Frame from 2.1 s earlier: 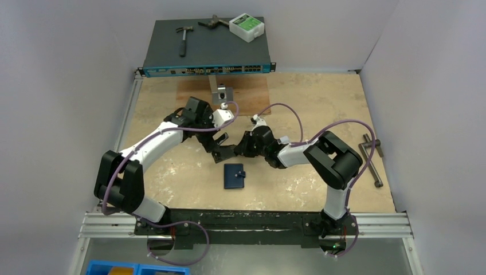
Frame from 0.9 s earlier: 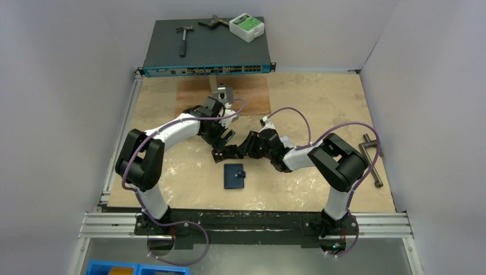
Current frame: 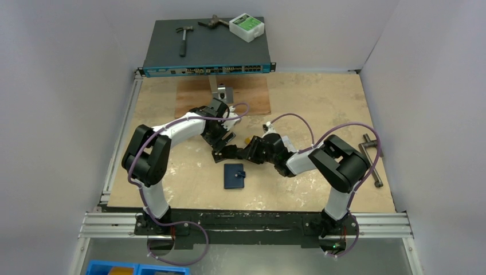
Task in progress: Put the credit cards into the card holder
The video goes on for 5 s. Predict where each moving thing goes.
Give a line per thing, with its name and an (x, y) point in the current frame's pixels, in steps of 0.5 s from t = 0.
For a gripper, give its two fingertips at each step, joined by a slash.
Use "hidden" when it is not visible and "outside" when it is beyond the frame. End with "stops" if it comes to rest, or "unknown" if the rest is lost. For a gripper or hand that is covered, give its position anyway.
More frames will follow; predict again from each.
black credit card: (230, 152) (235, 157) (235, 151) (229, 141) (223, 149) (222, 153) (220, 153) (220, 151) (230, 135) (232, 128) (231, 127)
robot's left gripper: (208, 139)/(219, 150) (208, 139)/(219, 150) (206, 136)/(218, 149) (203, 129)/(213, 147) (209, 134)/(211, 158) (213, 147)/(211, 164) (217, 155)/(216, 160) (219, 154)/(219, 154) (229, 136)/(229, 137) stops
robot's right gripper: (238, 154)/(242, 156) (243, 160)/(244, 160) (243, 153)/(243, 154) (237, 138)/(237, 138) (231, 151)/(232, 151) (232, 153)/(232, 152) (229, 149)/(229, 148) (228, 149)/(229, 144) (240, 145)/(244, 136) (237, 128)/(238, 125) (236, 128)/(236, 128)

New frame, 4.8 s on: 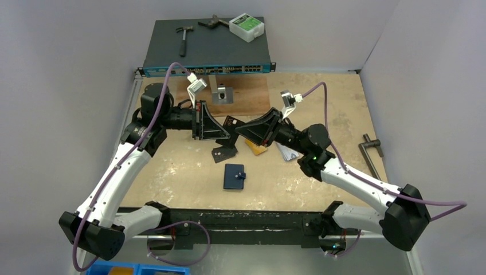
black credit card: (232, 128) (229, 126) (230, 128) (237, 150) (241, 161) (248, 164) hidden hidden hidden hidden hidden
blue card holder: (234, 176) (234, 176) (234, 176) (234, 176) (235, 177) (235, 177) hidden hidden (245, 176) hidden hidden
robot's left gripper: (230, 135)/(230, 135) (228, 133)/(228, 134) (228, 134)/(229, 135) (215, 160)/(220, 162) (214, 164)/(218, 169) (227, 178)/(229, 189) (232, 166)/(235, 179) (242, 163)/(249, 183) (242, 164)/(249, 180) (238, 163)/(244, 181) (240, 167)/(246, 185)
robot's right gripper: (236, 128)/(236, 126) (230, 127)/(230, 127) (228, 130)/(228, 130) (231, 160)/(232, 159) (234, 170)/(234, 170) (247, 162)/(247, 162) (260, 160)/(260, 160) (263, 162)/(263, 162) stops

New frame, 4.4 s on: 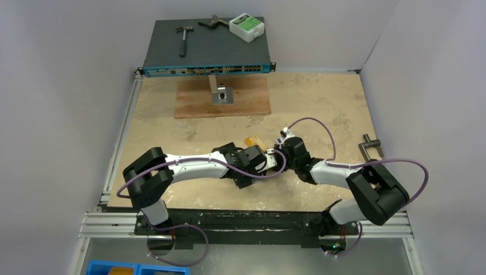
black credit card: hidden hidden hidden hidden hidden (260, 170) (261, 162) (260, 153) (251, 151) (251, 156) (251, 161)
blue card holder: hidden hidden hidden (240, 177) (239, 174) (237, 170) stops
robot's left gripper: (238, 163)/(244, 180) (239, 165)/(245, 184) (238, 169)/(245, 187) (241, 167)/(249, 188) (239, 168)/(246, 185) (235, 164)/(241, 175) (232, 161)/(239, 175) (209, 145)/(214, 168) (222, 150)/(221, 169) (230, 149)/(226, 166) (233, 150)/(228, 165)
robot's right gripper: (262, 165)/(262, 165) (262, 165)/(262, 165) (262, 165)/(262, 165) (261, 166)/(262, 166) (261, 166)/(262, 167) (260, 167)/(261, 167) (263, 168)/(263, 168) (258, 148)/(258, 148) (249, 150)/(250, 150) (250, 155)/(250, 155) (249, 158)/(249, 158)

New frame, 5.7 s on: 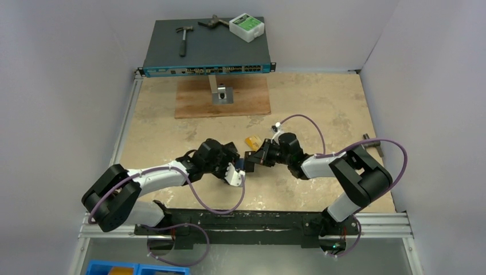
black credit card: (249, 162) (247, 160) (248, 165) (250, 169) (251, 172) (250, 173) (248, 174) (241, 169) (234, 169) (234, 171) (241, 176)
blue card holder: (235, 169) (234, 170) (233, 171) (233, 172) (232, 172) (232, 173) (232, 174) (228, 173) (223, 174) stops
robot's left gripper: (235, 152)/(230, 167) (234, 152)/(230, 166) (231, 136)/(231, 152) (213, 154)/(225, 162) (220, 165)/(230, 169) (224, 164)/(236, 168) (228, 165)/(240, 170) (222, 161)/(236, 170) (218, 160)/(233, 169) (210, 159)/(215, 165) (206, 168)/(206, 173)
robot's right gripper: (248, 159)/(248, 159) (245, 157)/(246, 157) (241, 151)/(241, 151) (246, 162)/(246, 162) (249, 170)/(250, 170) (248, 172)/(248, 172) (246, 171)/(246, 171) (237, 167)/(237, 167) (229, 165)/(229, 165) (233, 167)/(233, 167) (238, 172)/(239, 172)

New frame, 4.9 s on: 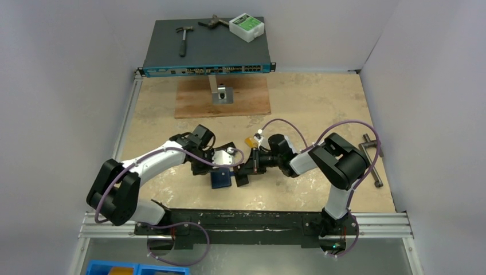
black credit card: (241, 175) (243, 178) (244, 178) (242, 179) (243, 179) (242, 178) (237, 177) (238, 177) (239, 177) (246, 177) (251, 185)
blue card holder: (221, 176) (227, 179) (230, 178) (226, 178) (226, 178) (225, 176) (225, 170) (225, 167) (225, 165) (230, 175) (234, 176)
robot's left gripper: (205, 169)/(205, 173) (220, 167)/(220, 170) (234, 162)/(234, 165) (232, 154)/(234, 170) (232, 160)/(237, 183) (225, 158)/(229, 181) (219, 151)/(224, 173) (219, 142)/(224, 157) (219, 149)/(219, 150) (224, 168)/(224, 169) (224, 170)/(225, 170)
robot's right gripper: (239, 172)/(239, 172) (239, 174)/(240, 174) (240, 173)/(240, 173) (236, 175)/(236, 175) (237, 174)/(237, 174) (238, 174)/(238, 174) (236, 174)/(237, 174) (236, 174)/(236, 174) (236, 174)/(236, 174) (244, 174)/(244, 174) (247, 180)/(247, 180)

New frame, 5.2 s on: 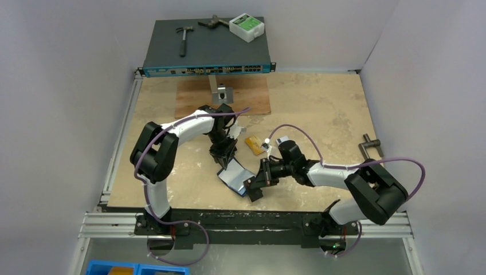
black credit card: (254, 189) (257, 196) (256, 194) (256, 192) (257, 194) (257, 196) (257, 196) (257, 196) (254, 193) (247, 182) (245, 181)
robot's right gripper: (250, 187)/(251, 187) (254, 192)/(255, 192) (250, 188)/(250, 188) (251, 187)/(251, 187) (253, 190)/(253, 190) (254, 193)/(254, 193) (253, 191)/(254, 191) (254, 192)/(255, 192) (251, 190)/(252, 190) (243, 178)/(243, 178) (239, 176)/(240, 176)

